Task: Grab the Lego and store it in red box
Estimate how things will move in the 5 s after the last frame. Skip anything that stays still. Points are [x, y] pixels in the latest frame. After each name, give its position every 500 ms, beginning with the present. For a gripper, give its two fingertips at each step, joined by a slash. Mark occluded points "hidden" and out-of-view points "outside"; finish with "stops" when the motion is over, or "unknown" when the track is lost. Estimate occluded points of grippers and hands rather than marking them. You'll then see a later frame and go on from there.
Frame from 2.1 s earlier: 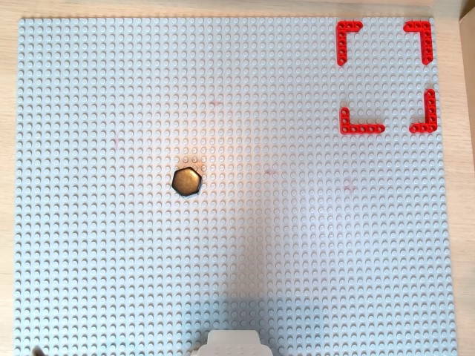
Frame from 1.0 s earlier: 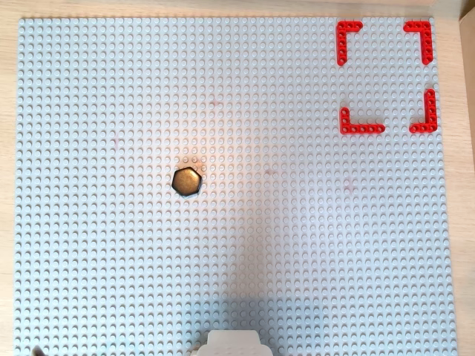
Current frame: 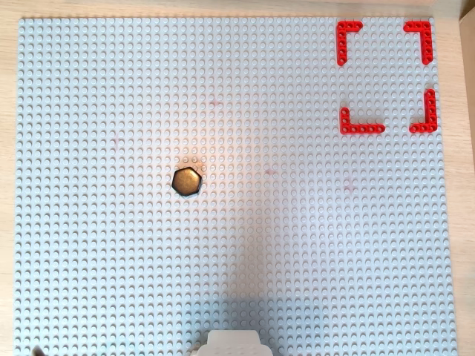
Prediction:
white robot gripper: outside outside outside outside [154, 229]/[174, 222] [144, 204]/[161, 198] [144, 194]/[169, 184] [151, 182]/[188, 169] [176, 185]/[217, 174] [166, 188]/[205, 175] [170, 187]/[202, 177]

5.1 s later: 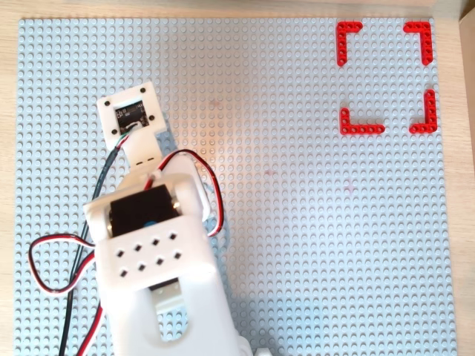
black hexagonal Lego piece: hidden hidden [233, 145] [355, 141] [422, 83] hidden hidden hidden hidden hidden hidden
white robot gripper: [171, 187]/[201, 177] [188, 167]/[231, 159] [205, 147]/[261, 140] [321, 132]/[384, 142] [397, 79]/[443, 95] [380, 73]/[412, 86] [372, 83]/[400, 96] [379, 90]/[410, 104] [376, 90]/[414, 107] [374, 89]/[416, 106] [329, 95]/[407, 112]

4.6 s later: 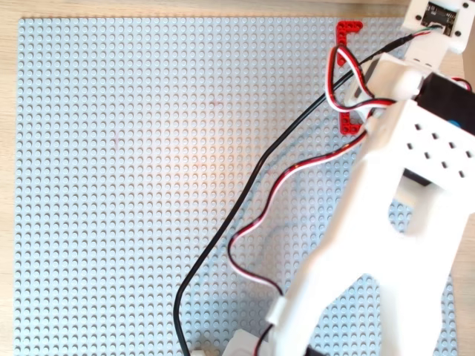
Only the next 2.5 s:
white robot gripper: [374, 88]/[416, 106] [318, 96]/[405, 113] outside outside outside outside

